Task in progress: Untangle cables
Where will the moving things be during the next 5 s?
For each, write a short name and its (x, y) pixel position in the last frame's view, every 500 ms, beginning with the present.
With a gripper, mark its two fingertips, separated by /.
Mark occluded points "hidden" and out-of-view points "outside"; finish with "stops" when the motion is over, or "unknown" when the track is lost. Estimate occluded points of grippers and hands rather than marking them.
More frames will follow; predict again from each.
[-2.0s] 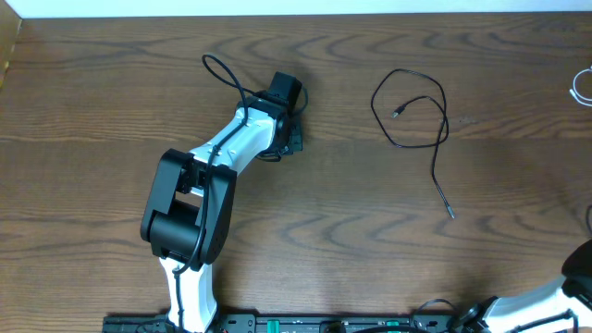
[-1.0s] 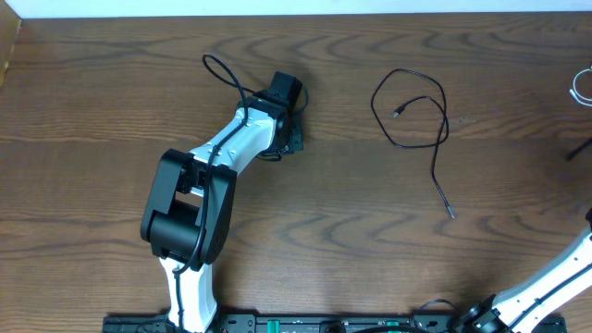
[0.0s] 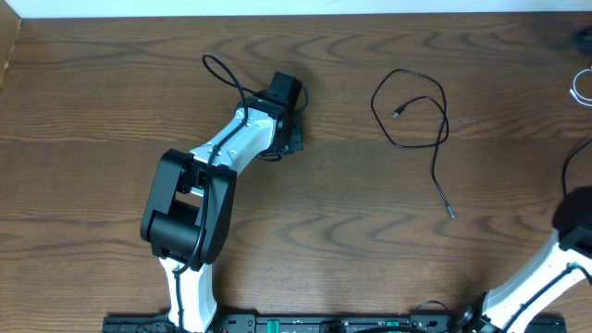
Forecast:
looped black cable: (418, 126) (418, 126) (418, 126) (418, 121) (419, 116) (419, 111) (514, 54) (555, 57) (553, 90) stops
robot's left gripper: (282, 146)/(286, 145) (282, 146)/(287, 146) (282, 147)/(286, 147) (282, 147)/(286, 147) (282, 147)/(286, 147) (282, 147)/(286, 147) (282, 147)/(286, 147) (282, 146)/(286, 146) (282, 145)/(287, 145) (282, 144)/(287, 144) (250, 94)/(294, 99)
robot's right gripper: (563, 36)/outside (464, 77)/(497, 77) (437, 114)/(464, 113) (436, 125)/(456, 126) (443, 134)/(443, 134) (452, 97)/(452, 97) outside outside outside (546, 16)/(578, 38) (463, 27)/(510, 32)

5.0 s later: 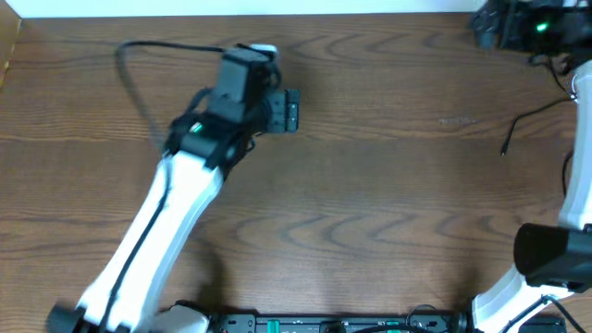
robot's left gripper: (250, 94)/(294, 99) (234, 91)/(287, 98) (234, 91)/(287, 98) (234, 91)/(287, 98) (234, 91)/(287, 98) (234, 91)/(287, 98) (234, 91)/(287, 98) (234, 91)/(287, 98) (234, 91)/(287, 98) (233, 93)/(287, 101) (191, 100)/(244, 100)
robot's right gripper: (463, 27)/(510, 32) (457, 88)/(519, 82) (463, 104)/(526, 96) (460, 98)/(525, 84) (444, 170)/(504, 156) (432, 183)/(485, 173) (428, 191)/(479, 181) stops

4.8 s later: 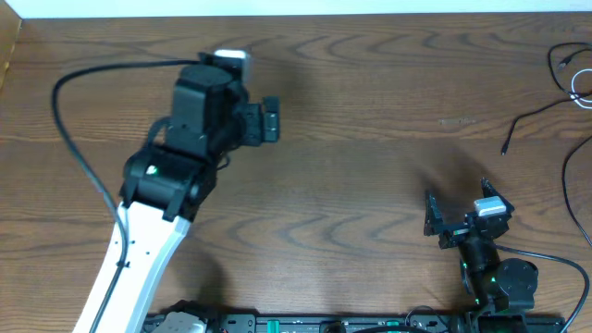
robot's left gripper: (223, 96)/(276, 101) (148, 132)/(201, 127) (160, 182)/(209, 180) (161, 190)/(210, 186) (163, 189)/(212, 187) (170, 188)/(218, 188) stops

